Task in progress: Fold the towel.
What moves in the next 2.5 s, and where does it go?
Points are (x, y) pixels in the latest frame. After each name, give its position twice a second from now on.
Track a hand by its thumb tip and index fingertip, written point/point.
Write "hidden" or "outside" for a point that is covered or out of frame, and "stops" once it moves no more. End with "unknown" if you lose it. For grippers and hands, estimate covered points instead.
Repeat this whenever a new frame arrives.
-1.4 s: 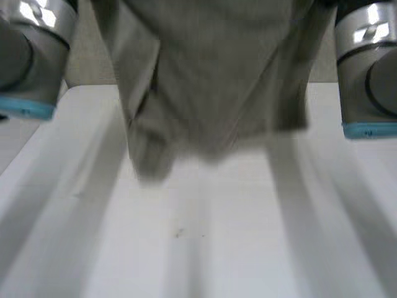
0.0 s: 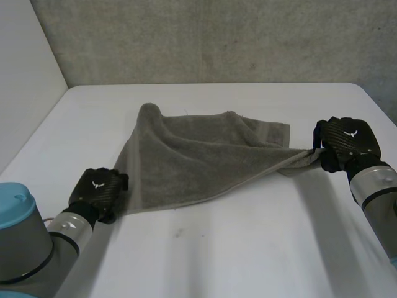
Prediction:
gray towel: (197, 159) (197, 160) (203, 156) (217, 151) (226, 162) (219, 81)
left robot hand: (120, 201)/(125, 188) (118, 204)/(122, 192) (113, 171)/(116, 161) (86, 131)/(91, 119) (96, 123)/(101, 112) (88, 59)/(91, 48)
right robot hand: (322, 155)/(316, 148) (319, 158)/(314, 151) (326, 153)/(320, 146) (363, 121)/(354, 113) (350, 123)/(342, 114) (347, 65)/(342, 54)

